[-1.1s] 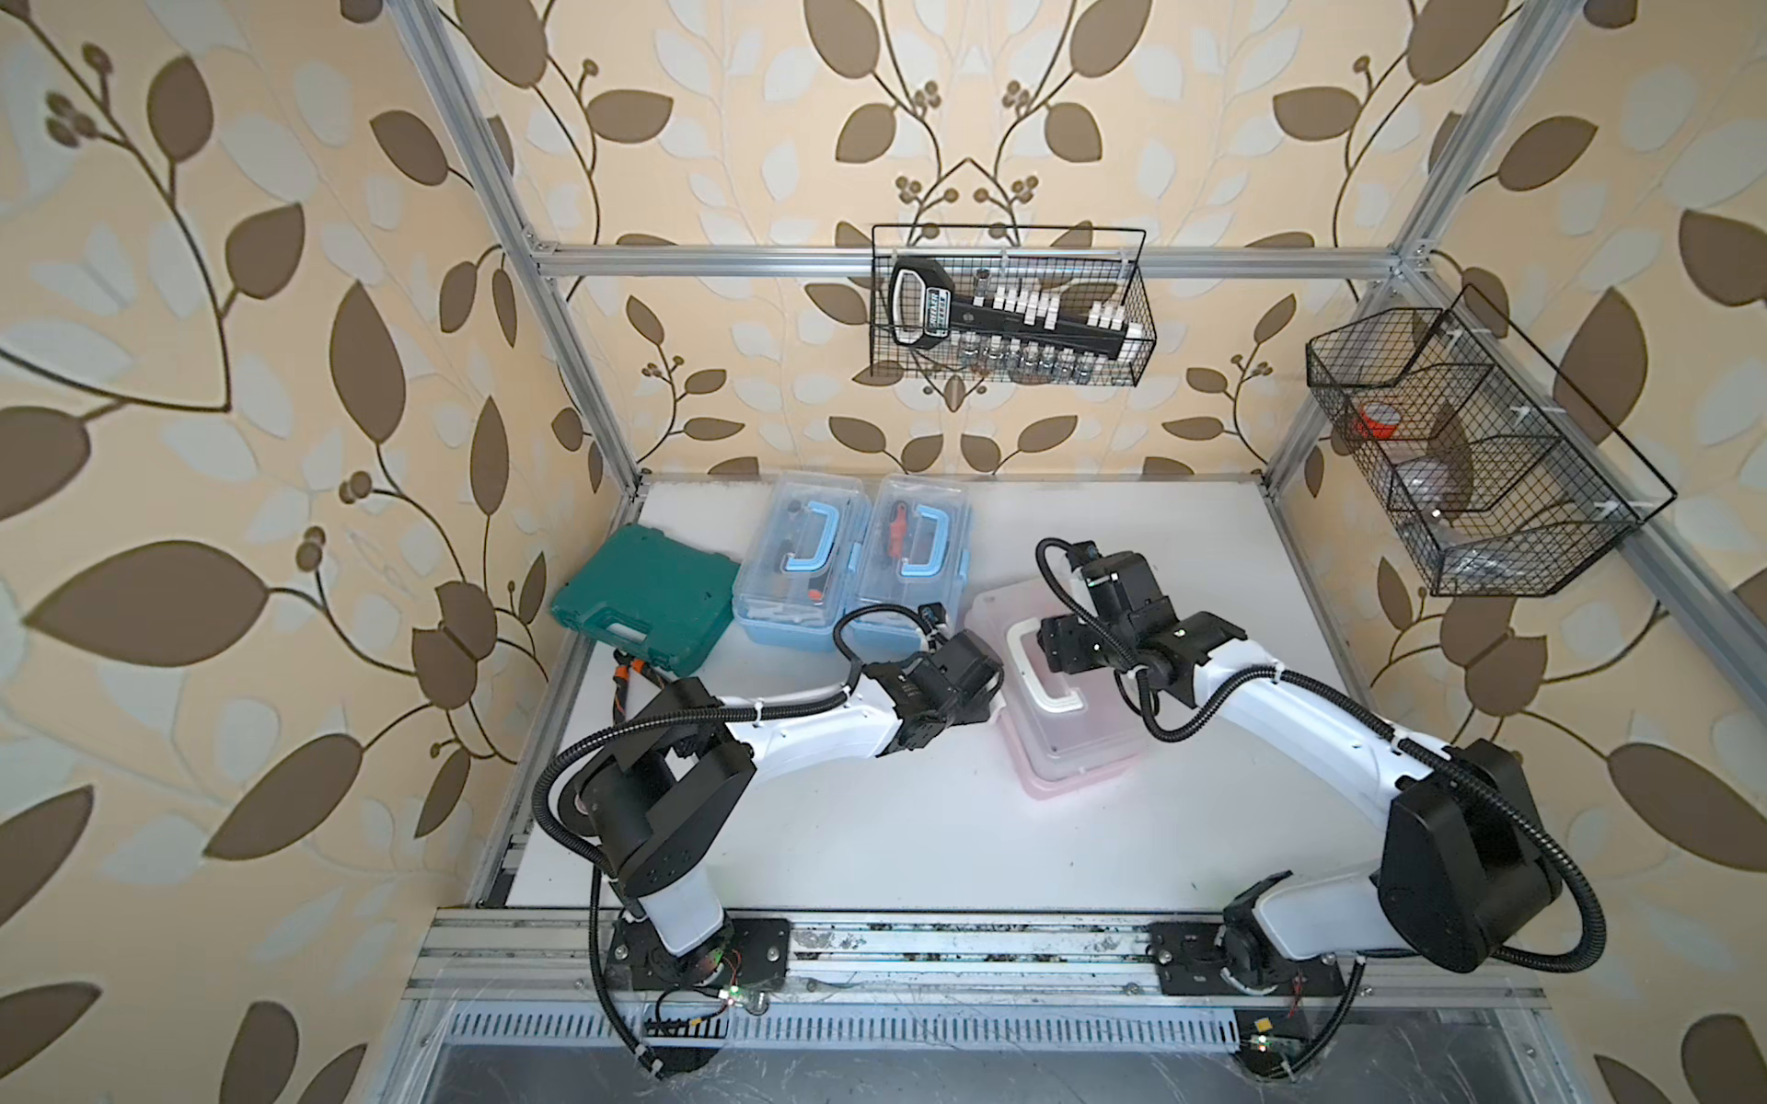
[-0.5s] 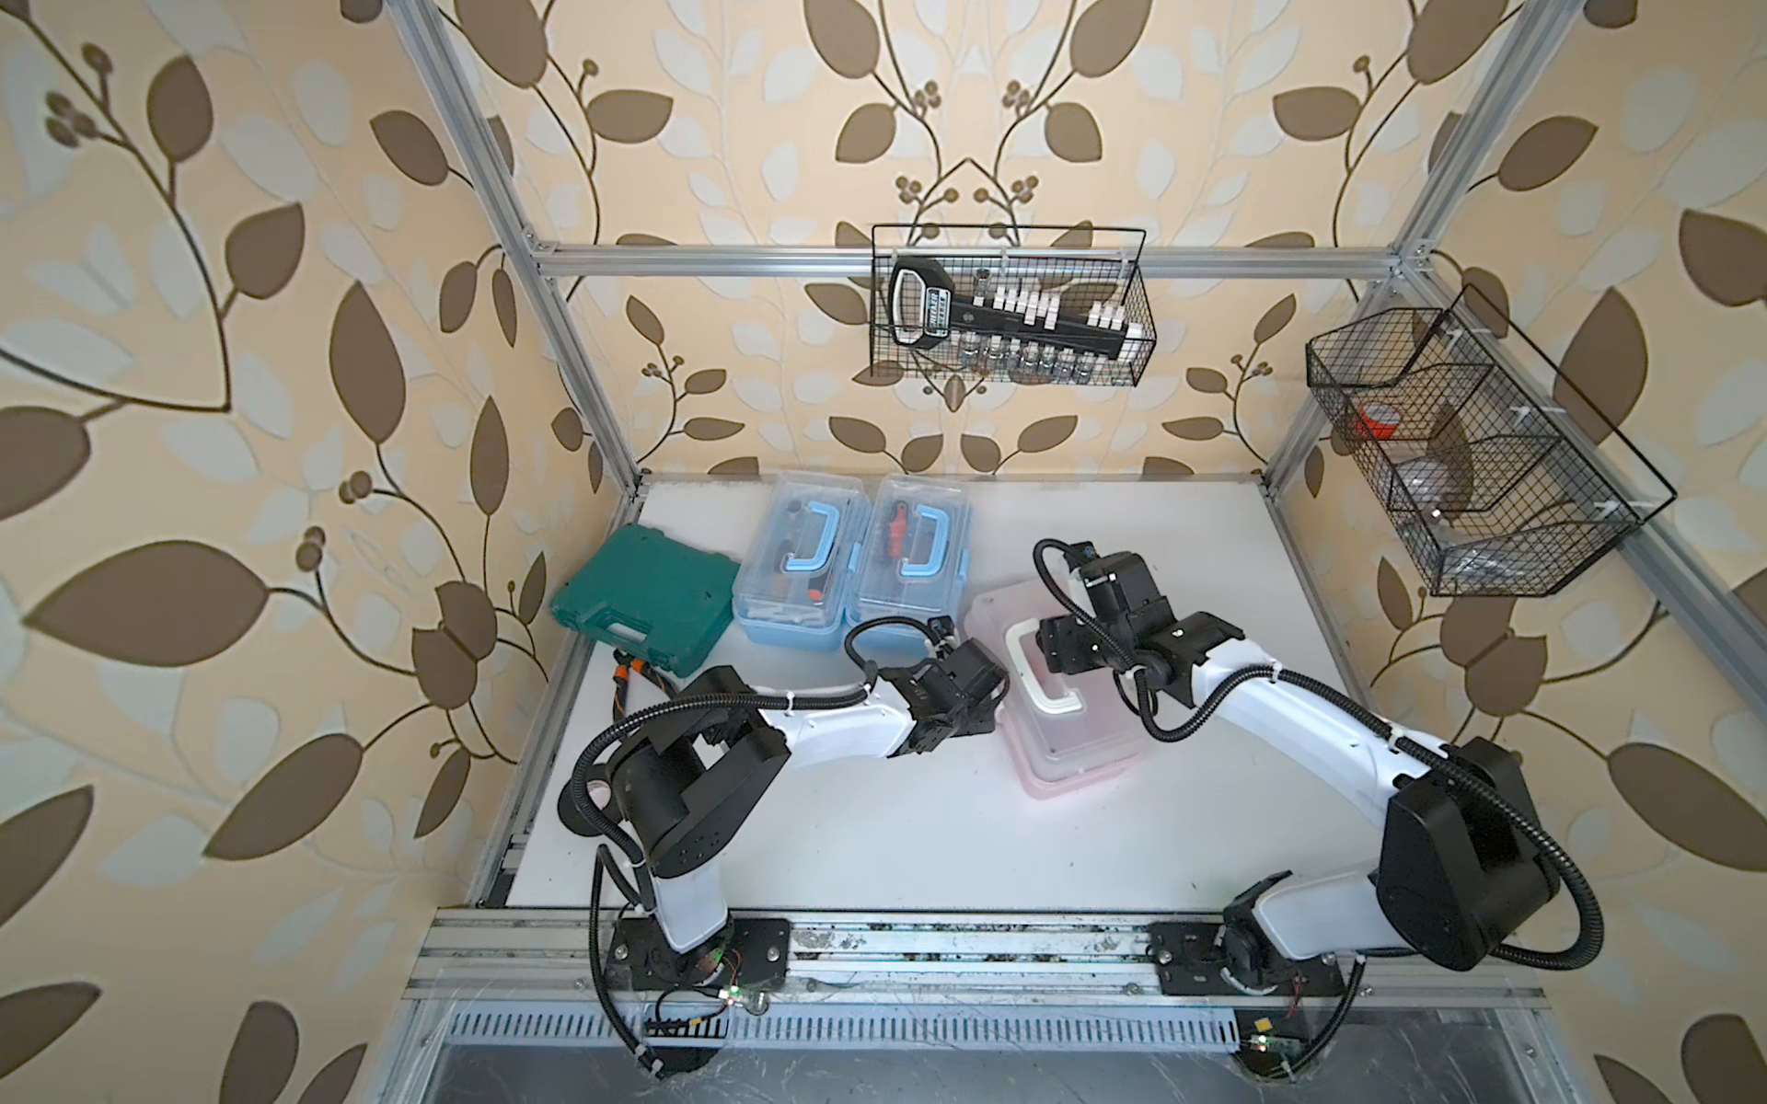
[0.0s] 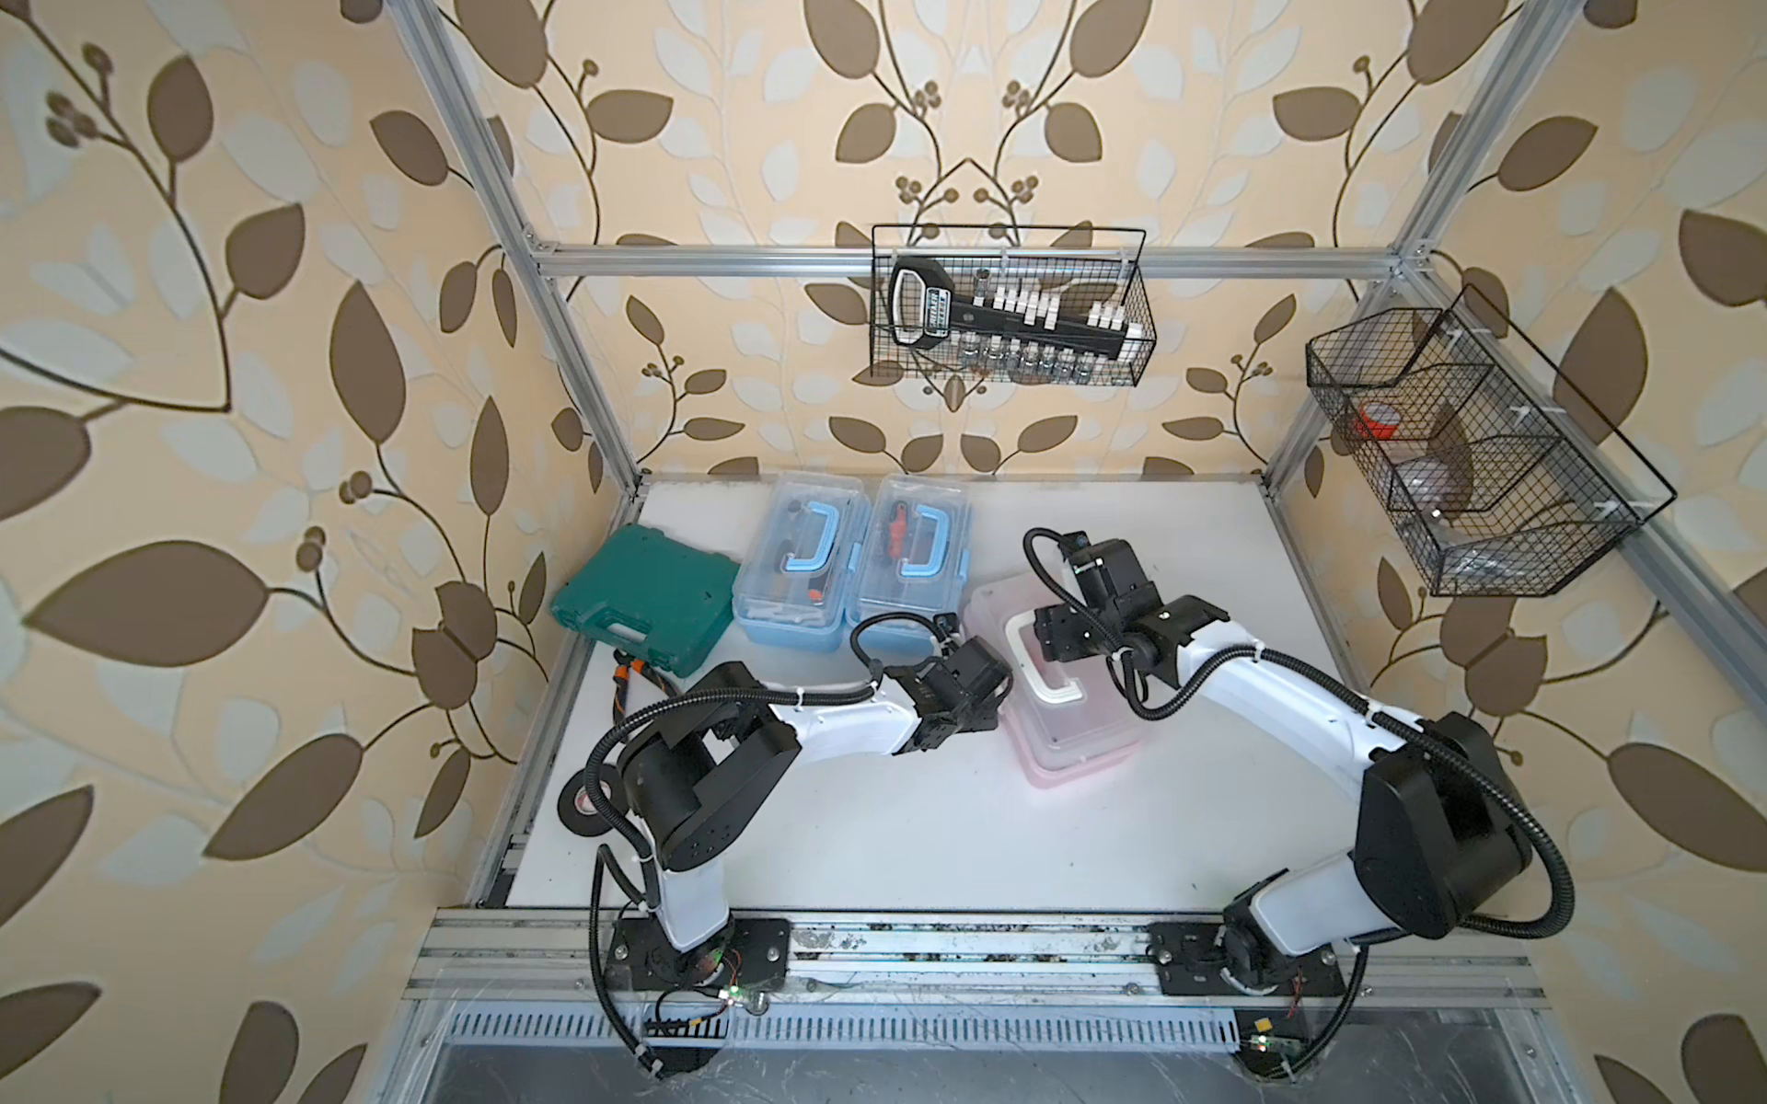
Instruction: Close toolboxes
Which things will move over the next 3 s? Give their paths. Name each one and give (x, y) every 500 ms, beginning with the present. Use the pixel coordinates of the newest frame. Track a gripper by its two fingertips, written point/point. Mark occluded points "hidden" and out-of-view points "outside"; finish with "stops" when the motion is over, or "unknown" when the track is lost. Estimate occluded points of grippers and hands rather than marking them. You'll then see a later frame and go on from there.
robot's left gripper: (955, 701)/(990, 699) (951, 679)/(1003, 682) (848, 670)/(922, 671) (724, 693)/(802, 685) (671, 681)/(743, 663) (693, 671)/(758, 660) (695, 652)/(760, 640)
robot's right gripper: (1035, 630)/(1085, 620) (1026, 596)/(1089, 586) (1139, 565)/(1208, 578) (1171, 624)/(1239, 644) (1163, 618)/(1230, 632) stops

